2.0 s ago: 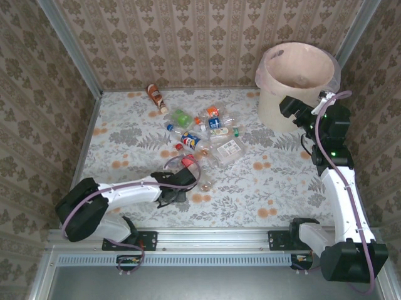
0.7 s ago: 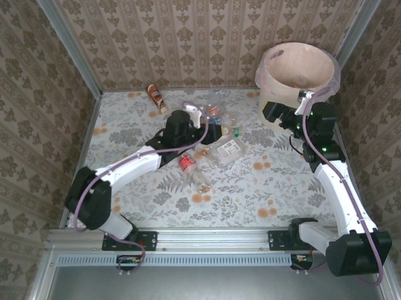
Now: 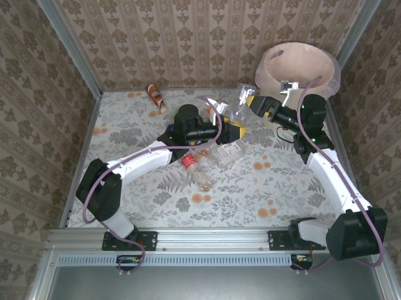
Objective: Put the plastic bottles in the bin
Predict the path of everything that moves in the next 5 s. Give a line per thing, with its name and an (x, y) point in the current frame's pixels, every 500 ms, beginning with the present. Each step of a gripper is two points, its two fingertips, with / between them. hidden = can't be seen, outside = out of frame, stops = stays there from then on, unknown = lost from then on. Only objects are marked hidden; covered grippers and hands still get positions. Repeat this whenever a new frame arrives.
clear water bottle with white cap: (241, 107) (242, 107) (245, 105) (248, 102) (262, 87) (293, 54) (293, 70) hidden hidden hidden (299, 84)
robot's left gripper: (241, 126)/(245, 130) (242, 126)/(246, 131) (244, 129)/(247, 133) (240, 127)/(247, 133) (214, 121)/(228, 128) (191, 125)/(211, 129) (184, 127)/(204, 129) (179, 130)/(200, 130) (170, 134)/(191, 129) (165, 138)/(186, 131) (182, 136)/(202, 132)
robot's right gripper: (247, 99)/(256, 102) (242, 100)/(251, 100) (241, 97)/(246, 98) (242, 94)/(248, 95) (261, 66)/(270, 67) (294, 34)/(307, 35) (295, 47)/(311, 49) (291, 53)/(317, 56) (290, 60)/(317, 64) (268, 73)/(294, 76) (257, 104)/(278, 112)

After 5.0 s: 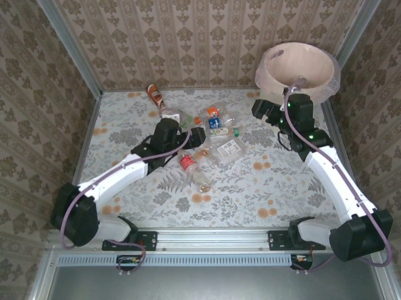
square clear bottle with white label: (227, 152) (227, 152) (226, 152) (224, 153) (231, 157) (245, 162) (259, 168) (265, 170) stops
robot's left gripper: (181, 136)/(201, 132) (212, 135)/(230, 135) (207, 136)/(225, 135) (199, 137)/(217, 135) (169, 142)/(189, 134) (159, 146)/(178, 136) (159, 147)/(179, 138) stops
robot's right gripper: (257, 104)/(279, 111) (252, 132)/(267, 145) (236, 147)/(248, 157) (222, 139)/(240, 149) (204, 139)/(222, 147) (225, 144)/(244, 151) (245, 158)/(265, 164) (263, 152)/(282, 166) (266, 155)/(282, 172) (264, 158)/(277, 175) (264, 163)/(275, 177)

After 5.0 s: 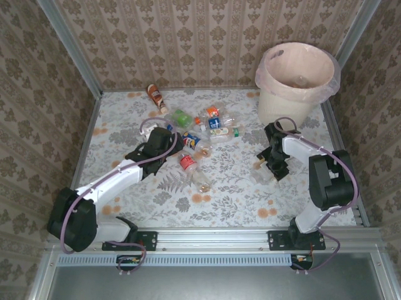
square clear bottle with white label: (266, 169) (263, 155) (256, 119) (274, 88) (291, 58) (282, 73) (281, 81) stops
robot's left gripper: (157, 148)/(176, 139) (157, 149)/(177, 140) (158, 149)/(177, 140) (157, 147)/(176, 137) (154, 148)/(173, 137) (154, 150)/(173, 139) (154, 150)/(173, 139) (153, 152)/(172, 140) (151, 152)/(169, 139) (141, 123)/(157, 111) (147, 110)/(163, 101)
robot's right gripper: (264, 163)/(275, 177) (259, 146)/(271, 158) (252, 111)/(263, 119) (271, 55)/(287, 61) (285, 52)/(303, 58) (274, 58)/(295, 65) (275, 59)/(296, 66) (278, 65)/(299, 72) (276, 82)/(295, 88) (260, 104)/(276, 105) (255, 108)/(271, 108)

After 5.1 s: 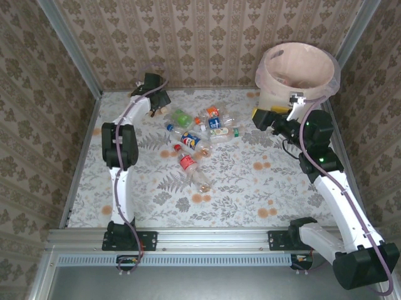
brown coffee bottle: (157, 98) (157, 98) (157, 99) (156, 100) (155, 101) (183, 98) (221, 112) (237, 122) (237, 121) (238, 116) (248, 100)
robot's left gripper: (147, 108)/(163, 101) (151, 108)/(165, 103) (153, 112)/(159, 109) (150, 117)/(156, 115) (156, 119)/(163, 116) (182, 116)/(189, 115) (217, 130)/(221, 132) (233, 140)/(235, 142) (232, 138)/(235, 141) (230, 135)/(235, 139) (211, 125)/(224, 131)
robot's right gripper: (254, 109)/(271, 108) (252, 112)/(269, 111) (251, 114)/(270, 113) (249, 115)/(268, 114) (248, 117)/(266, 119) (248, 114)/(264, 118) (237, 116)/(249, 118) (233, 110)/(241, 112) (234, 112)/(239, 114) (234, 111)/(239, 112) (242, 93)/(250, 94)

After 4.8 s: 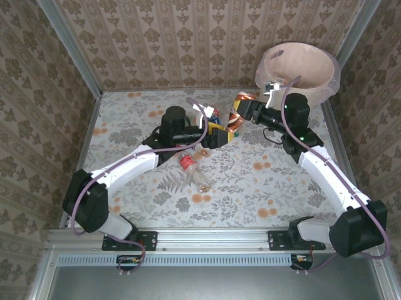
brown coffee bottle: (239, 112) (263, 81) (291, 61) hidden hidden (288, 83) stops
robot's left gripper: (224, 129)/(232, 135) (192, 125)/(208, 128) (179, 129)/(197, 130) (178, 131)/(195, 131) (178, 133)/(196, 132) (178, 135)/(196, 133) (173, 136)/(192, 132) (167, 137)/(184, 130) (162, 142)/(179, 133) (161, 145)/(178, 136) (158, 145)/(175, 134)
robot's right gripper: (236, 103)/(242, 104) (261, 71)/(270, 72) (293, 42)/(305, 45) (312, 58)/(325, 59) (313, 65)/(332, 65) (314, 67)/(338, 68) (287, 68)/(314, 70) (230, 121)/(243, 102) (223, 146)/(226, 126) (223, 146)/(222, 126) (223, 152)/(221, 134)

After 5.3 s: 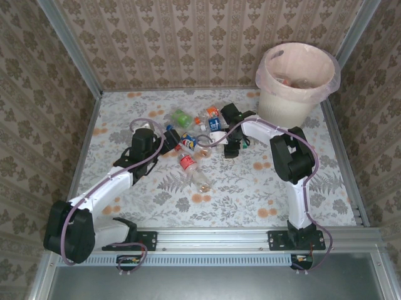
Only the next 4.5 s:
clear bottle with green cap: (231, 140) (240, 123) (259, 102) (275, 82) (301, 62) (308, 63) (305, 76) (300, 84) stops
robot's right gripper: (227, 154)/(225, 140) (230, 141)/(232, 129) (248, 101)/(259, 94) (265, 76)/(277, 75) (301, 48)/(315, 51) (306, 52)/(321, 56) (299, 65)/(318, 70) (300, 64)/(325, 70) (301, 66)/(327, 74) (284, 84)/(303, 90)

